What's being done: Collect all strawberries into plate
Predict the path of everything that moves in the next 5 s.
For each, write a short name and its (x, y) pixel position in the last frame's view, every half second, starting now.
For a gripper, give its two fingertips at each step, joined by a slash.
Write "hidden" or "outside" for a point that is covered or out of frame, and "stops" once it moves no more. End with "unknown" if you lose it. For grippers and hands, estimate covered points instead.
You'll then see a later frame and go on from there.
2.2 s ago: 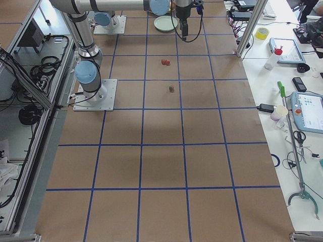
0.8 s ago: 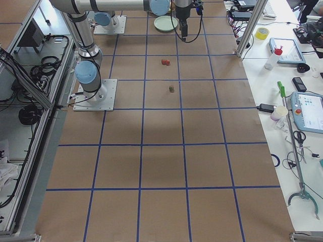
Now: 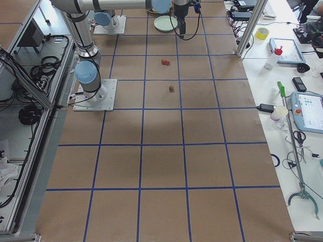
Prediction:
red strawberry: (168, 63) (168, 63) (168, 63) (168, 63) (169, 60) (171, 57) (169, 52) (166, 46) hidden hidden hidden
robot's right gripper: (179, 28)/(181, 37) (175, 37)/(176, 46) (171, 52)/(171, 61) (170, 58)/(169, 67) (168, 61)/(168, 64) (171, 57)/(171, 60) (169, 46)/(168, 50) (166, 43)/(165, 47) (169, 39)/(168, 48) (168, 52)/(168, 61) (164, 59)/(164, 66)

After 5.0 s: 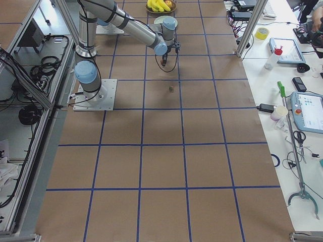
dark red-green strawberry: (172, 89) (172, 89) (172, 89) (172, 89) (172, 89) (172, 89) (172, 89) (172, 89) (172, 89) (171, 80) (169, 63)
robot's left gripper: outside (167, 8)/(168, 14) (167, 14)/(168, 21) (168, 13)/(169, 19) (167, 15)/(168, 21) (167, 21)/(170, 27) (168, 30)/(171, 37) (166, 35)/(169, 42) (167, 37)/(169, 43) (167, 40)/(167, 43) (170, 33)/(171, 35)
robot's right gripper: (164, 60)/(164, 66) (165, 58)/(164, 61) (163, 48)/(162, 51) (165, 42)/(164, 49) (171, 48)/(171, 58) (178, 63)/(179, 72) (175, 80)/(177, 90) (171, 83)/(172, 93) (171, 85)/(171, 91) (173, 77)/(173, 81) (169, 58)/(168, 62)

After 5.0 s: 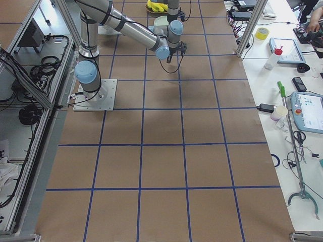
red strawberry: hidden hidden (158, 41) (158, 41) (158, 41) (158, 41) (158, 41) (155, 42) (152, 43) stops
dark red-green strawberry: (169, 62) (167, 54) (166, 48) stops
robot's left gripper: (171, 32)/(171, 34) (173, 19)/(174, 21) (169, 19)/(170, 21) (169, 20)/(169, 22) (169, 18)/(169, 24) (162, 29)/(164, 36) (157, 35)/(159, 42) (158, 39)/(160, 45) (159, 42)/(159, 44) (160, 40)/(160, 40) (153, 38)/(155, 44)
robot's right gripper: (168, 57)/(167, 61) (165, 47)/(164, 51) (167, 42)/(164, 50) (172, 36)/(170, 46) (174, 34)/(173, 44) (174, 26)/(173, 36) (177, 25)/(176, 34) stops

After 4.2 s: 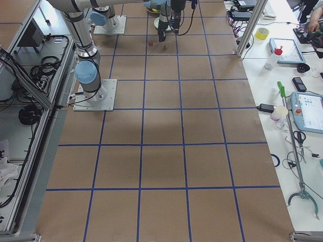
red strawberry: (150, 43) (150, 44) (150, 44) hidden hidden hidden hidden hidden (163, 24) (162, 25) (161, 27)
robot's left gripper: (160, 41)/(160, 42) (157, 39)/(158, 41) (149, 38)/(151, 45) (146, 41)/(147, 46) (148, 43)/(149, 45) (157, 35)/(158, 37) (166, 20)/(167, 22) (166, 17)/(167, 18) (166, 16)/(166, 18) (170, 12)/(171, 18) (172, 25)/(175, 30)

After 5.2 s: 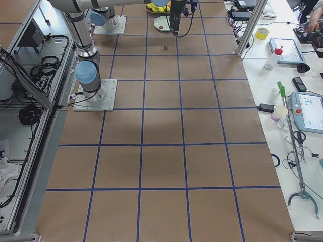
dark red-green strawberry: (166, 48) (166, 48) (166, 48) (166, 48) (166, 38) (167, 27) (168, 17) (165, 22) (162, 24) (161, 23) (159, 22)
robot's left gripper: (170, 30)/(174, 36) (168, 39)/(172, 45) (165, 42)/(168, 48) (165, 45)/(166, 49) (168, 42)/(169, 45) (171, 22)/(172, 25) (168, 16)/(168, 18) (166, 18)/(166, 21) (168, 9)/(169, 16) outside/(173, 3) outside

